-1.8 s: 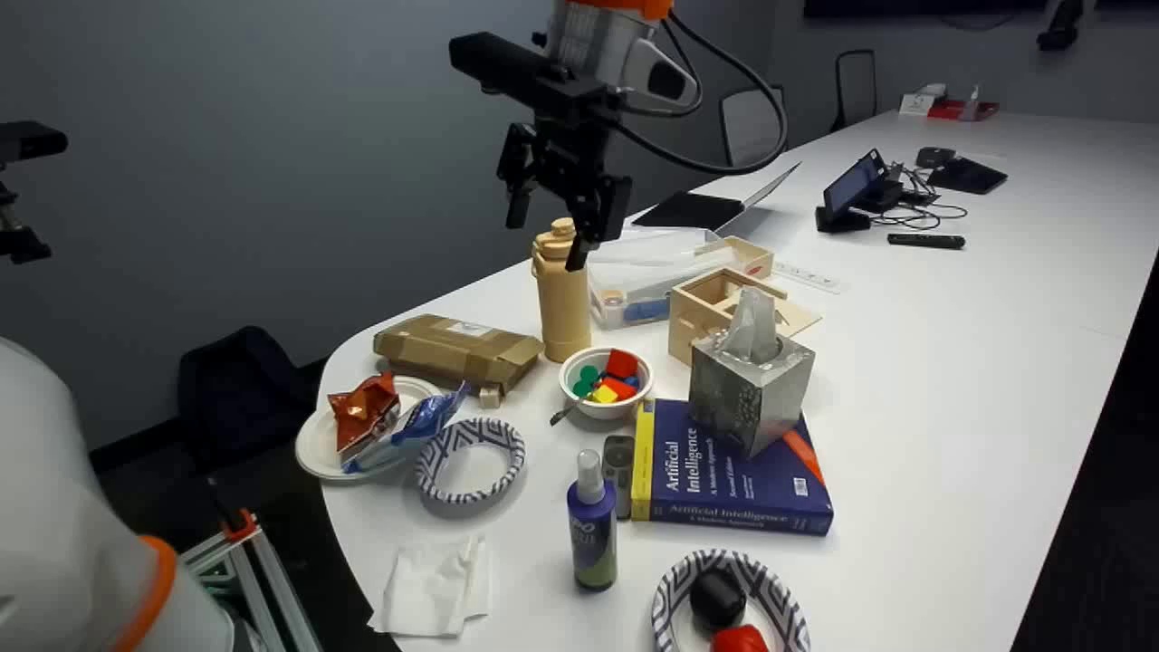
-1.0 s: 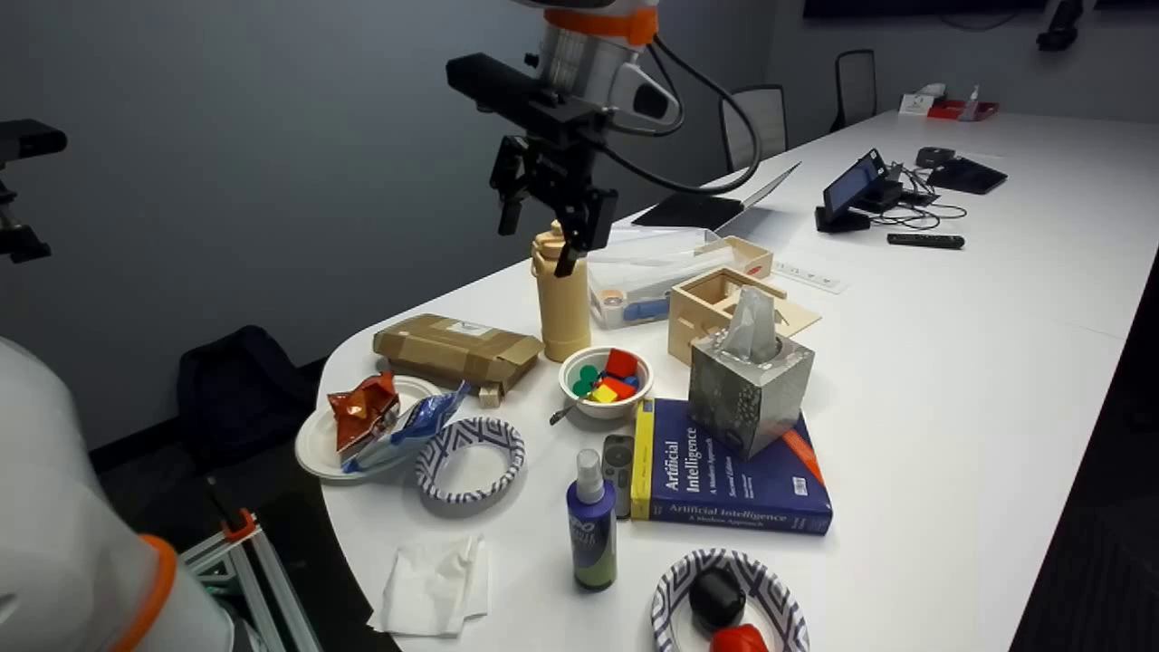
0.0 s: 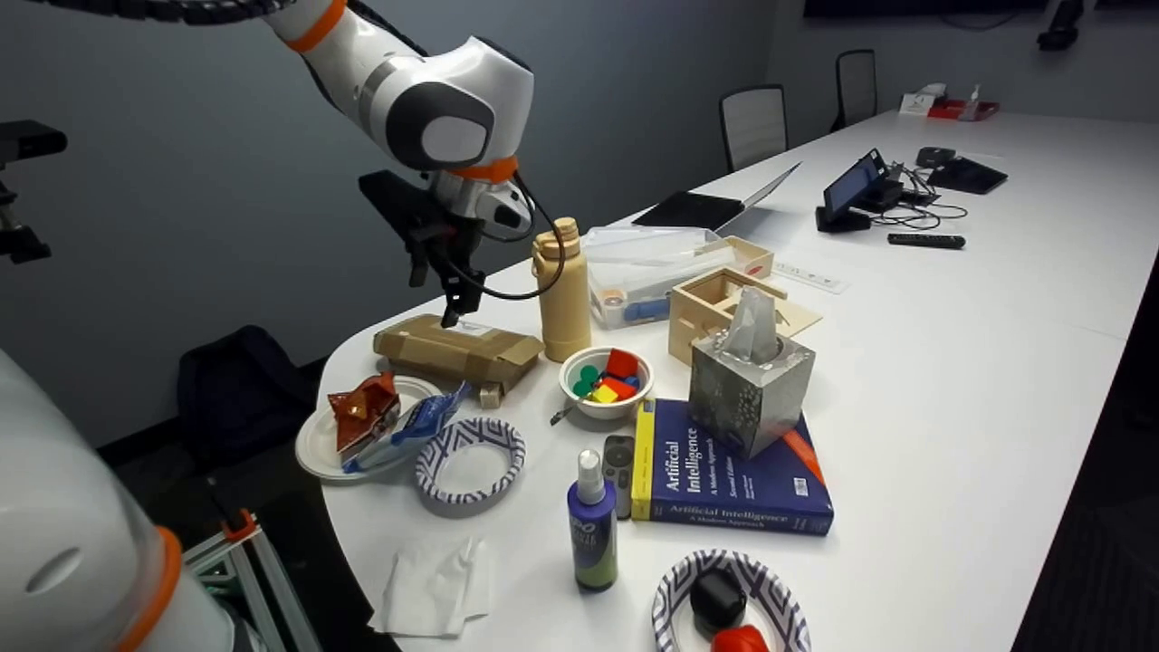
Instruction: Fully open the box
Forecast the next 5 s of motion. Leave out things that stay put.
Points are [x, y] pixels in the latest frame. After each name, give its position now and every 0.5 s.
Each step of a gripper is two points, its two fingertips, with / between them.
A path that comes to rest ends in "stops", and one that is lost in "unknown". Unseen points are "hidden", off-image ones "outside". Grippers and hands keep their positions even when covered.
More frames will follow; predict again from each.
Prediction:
gripper: [448, 326]/[417, 290] [410, 351]/[387, 312] [416, 378]/[399, 337] [437, 380]/[422, 339] [436, 384]/[423, 342] [440, 385]/[429, 343] [442, 384]/[431, 341] [450, 377]/[438, 335] [459, 373]/[448, 330] [467, 366]/[455, 324] [471, 357]/[458, 315]

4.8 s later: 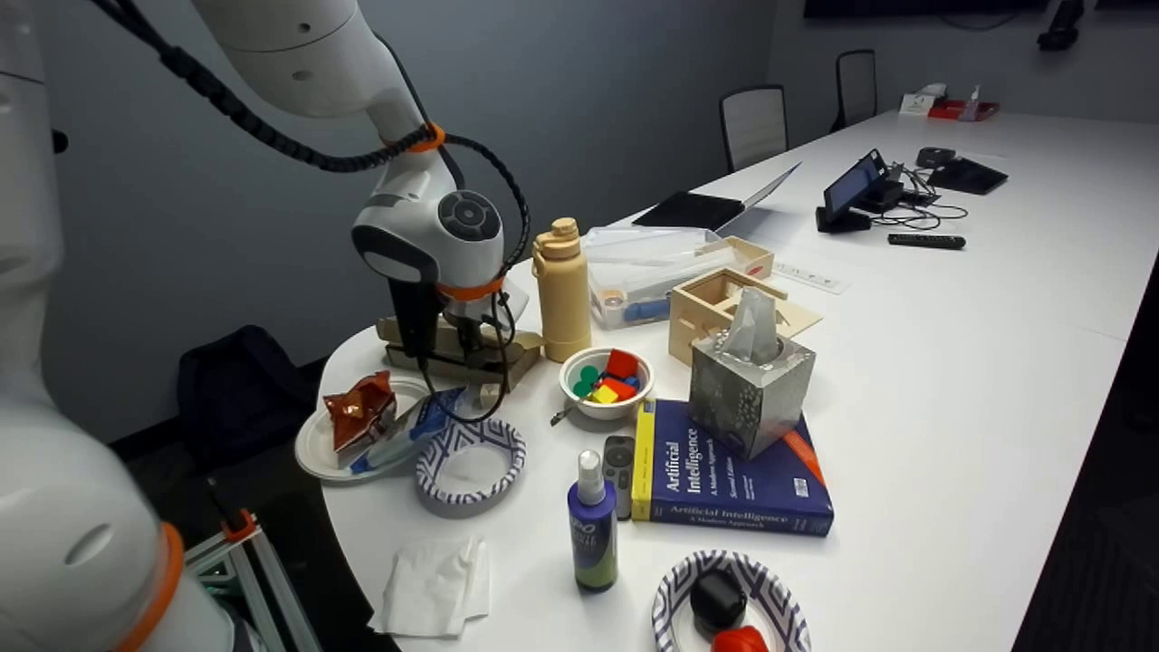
brown cardboard box: [460, 351] [462, 345] [464, 339] [465, 333] [464, 328] [458, 322] stops
gripper: [469, 361]/[457, 318] [474, 350]/[460, 309] [482, 335]/[465, 295] [488, 322]/[470, 283] [494, 310]/[471, 275] [491, 303]/[465, 272] [494, 303]/[466, 277] [496, 277]/[467, 253] [491, 267]/[461, 244] [483, 274]/[453, 255] [476, 280]/[446, 265]

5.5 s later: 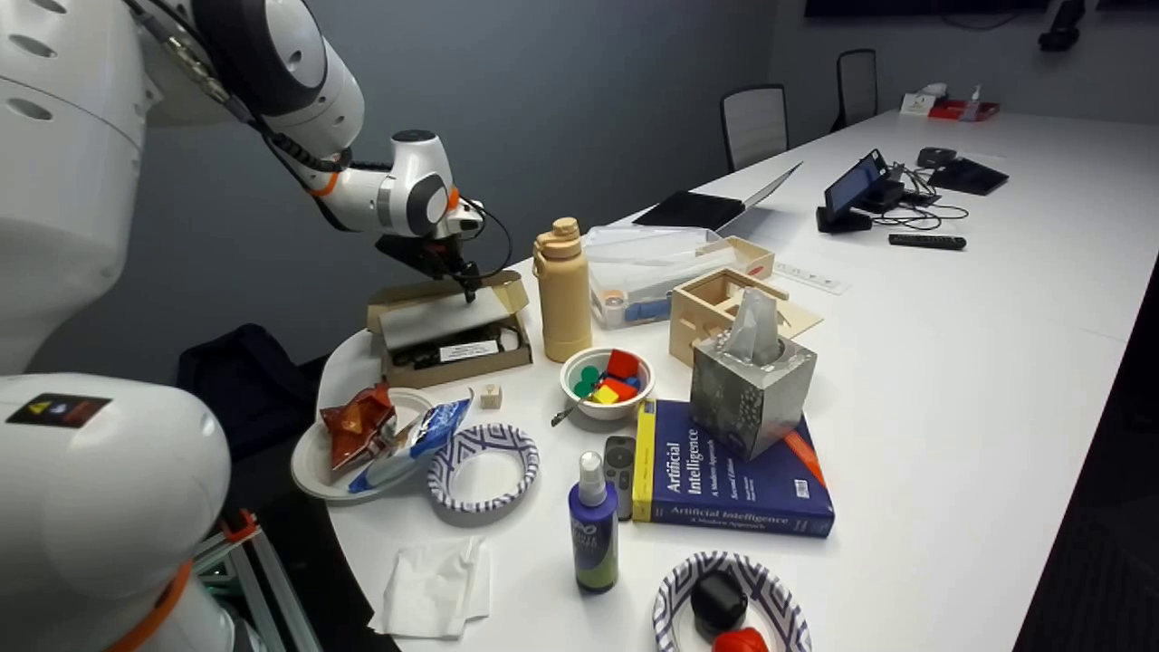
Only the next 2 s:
gripper: [470, 298]/[440, 283] [467, 318]/[438, 303] [463, 328]/[434, 313] [462, 326]/[434, 311] [473, 304]/[444, 290]

